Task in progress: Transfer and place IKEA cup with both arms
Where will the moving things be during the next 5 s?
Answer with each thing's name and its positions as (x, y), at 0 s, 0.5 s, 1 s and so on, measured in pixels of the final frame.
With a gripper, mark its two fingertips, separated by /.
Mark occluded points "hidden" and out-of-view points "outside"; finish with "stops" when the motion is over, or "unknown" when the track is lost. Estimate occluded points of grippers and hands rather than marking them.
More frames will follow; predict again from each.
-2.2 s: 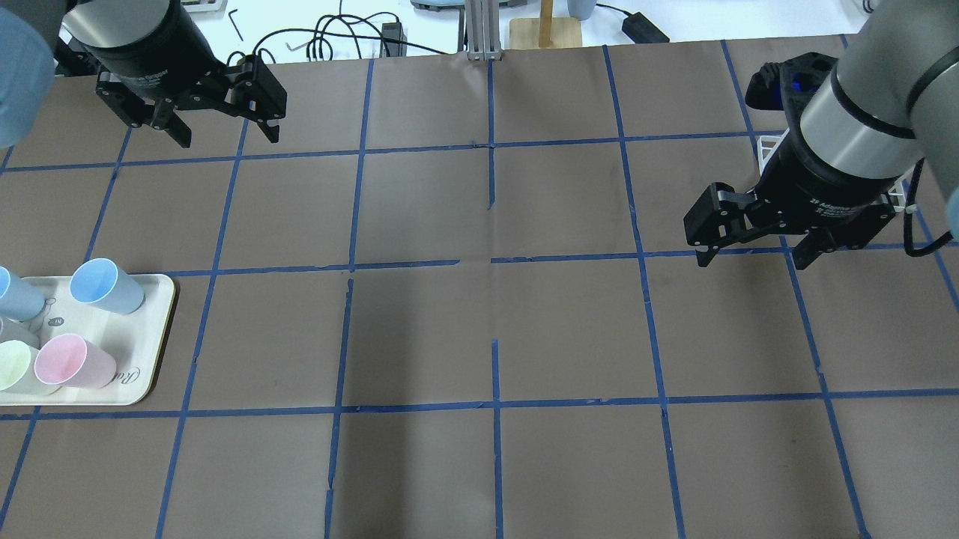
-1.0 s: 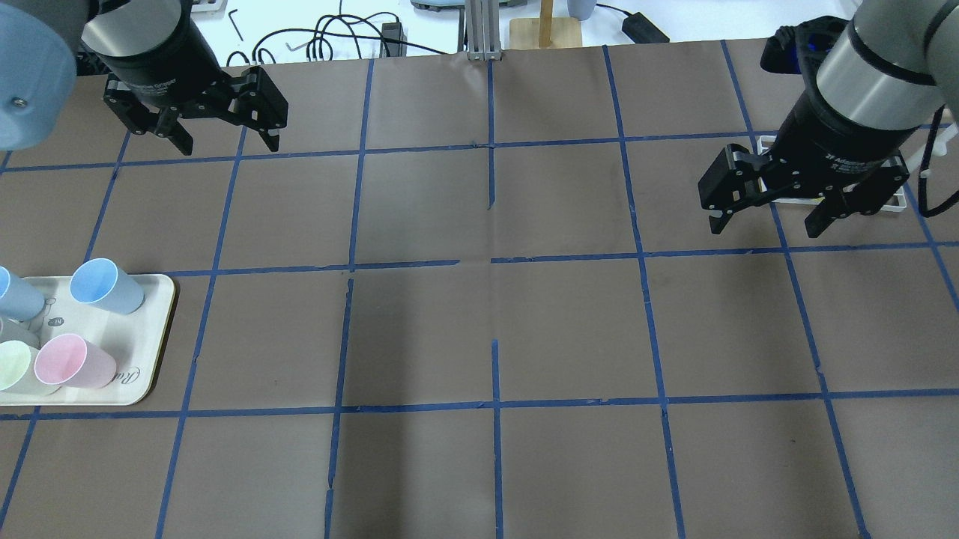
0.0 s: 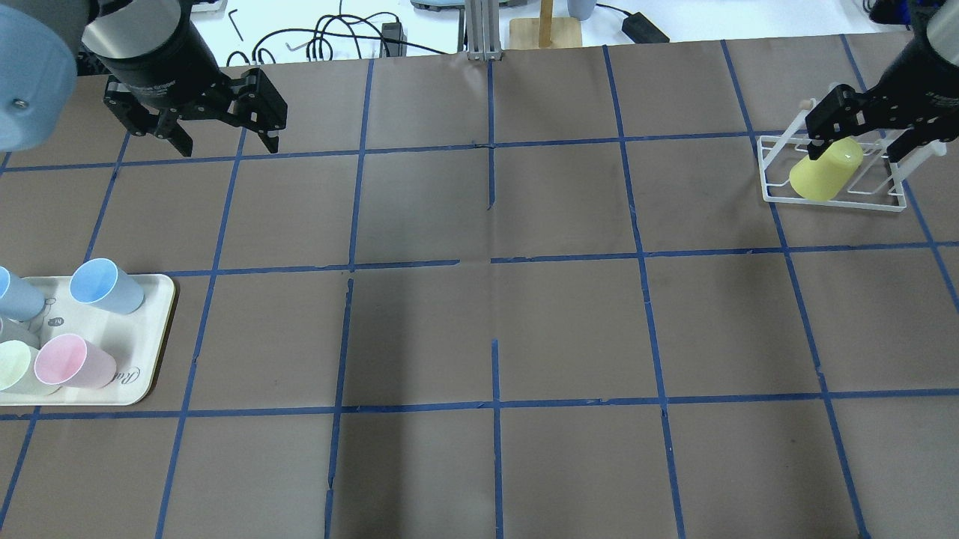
yellow cup: (826, 171) (826, 171) (826, 171) (826, 171) (826, 171) (826, 171) (827, 168) (836, 157) (854, 137) (869, 120) (812, 98)
robot's left gripper: (193, 150)/(272, 146) (193, 150)/(272, 147) (195, 147)/(273, 143) (196, 147)/(274, 143) (198, 147)/(275, 143) (198, 146)/(275, 142) (197, 143)/(275, 140) (197, 140)/(275, 136) (201, 136)/(279, 130) (229, 130)/(302, 115) (292, 107)/(340, 56)
robot's right gripper: (817, 152)/(892, 154) (837, 146)/(904, 144) (828, 153)/(890, 152) (812, 153)/(871, 152) (806, 155)/(862, 154) (806, 153)/(857, 153) (813, 152)/(852, 151) (823, 138)/(863, 138) (840, 119)/(882, 119) (862, 101)/(908, 102) (782, 64)/(816, 81)

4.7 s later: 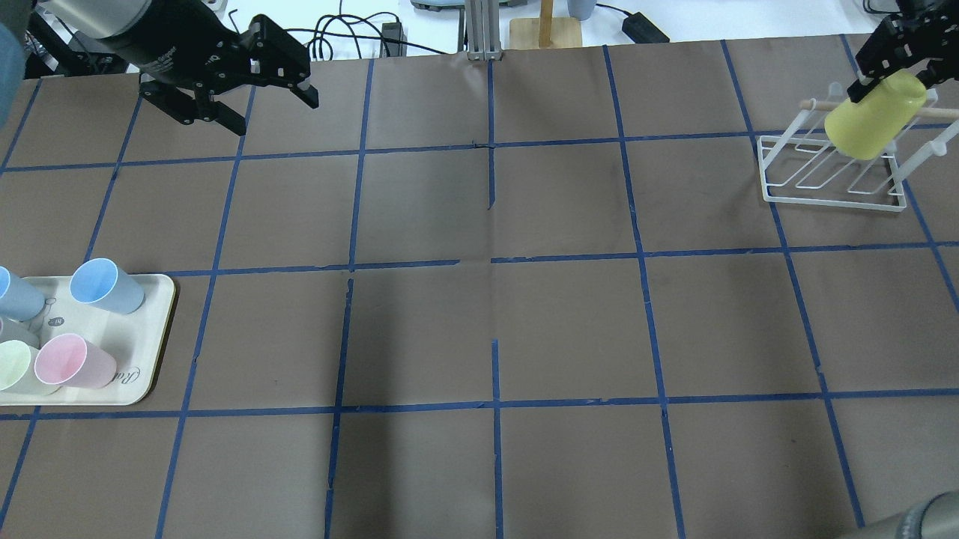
yellow cup: (874, 115) (784, 89) (694, 64) (604, 38) (550, 26) (531, 22) (517, 20) (510, 18) stops
robot's left gripper: (247, 127)/(314, 102) (316, 99)/(351, 36) (368, 40)/outside outside outside outside outside outside (478, 10)/outside (481, 4)/outside outside
robot's right gripper: (856, 95)/(901, 97) (745, 39)/(773, 66) outside/(672, 29) (608, 0)/(609, 45) outside/(557, 35) outside/(541, 32) outside/(523, 31) stops

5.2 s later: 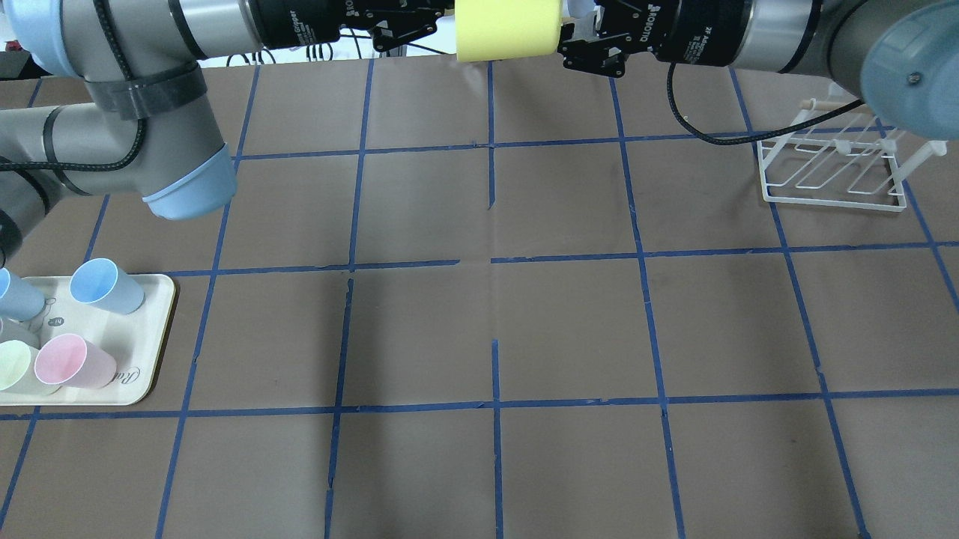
yellow cup: (508, 18) (506, 18) (503, 15) (490, 10) (467, 7) (437, 9) (311, 74) (186, 139) (93, 186) (22, 221) (13, 247)
robot's left gripper: outside outside outside outside outside outside (357, 52)/(359, 50) (222, 125)/(225, 124) (67, 172)/(70, 172) outside (10, 235)/(12, 235)
robot's right gripper: outside/(517, 31) outside/(517, 31) outside/(524, 39) outside/(557, 58) (612, 60)/(634, 121) (683, 158)/(741, 198) (753, 191)/(837, 213) (704, 221)/(789, 235) (690, 238)/(773, 249) stops

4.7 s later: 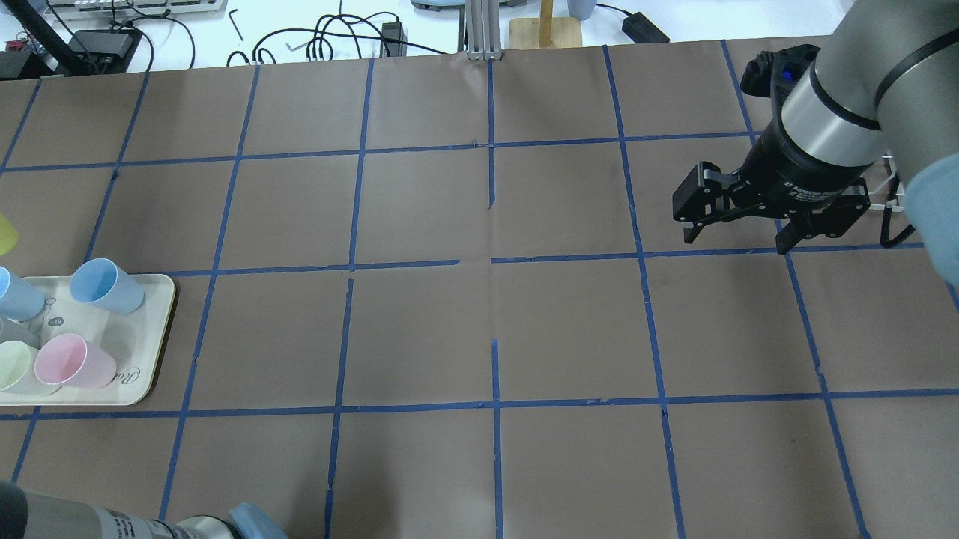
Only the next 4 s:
yellow cup: (0, 232) (19, 253) (38, 275) (57, 296) stops
robot's left gripper: outside (21, 242)/(23, 242) (39, 256)/(41, 256) (52, 271)/(57, 270) (12, 256)/(45, 256) (41, 176)/(85, 173) (170, 115)/(239, 111) (227, 123)/(305, 115) (230, 141)/(308, 134)

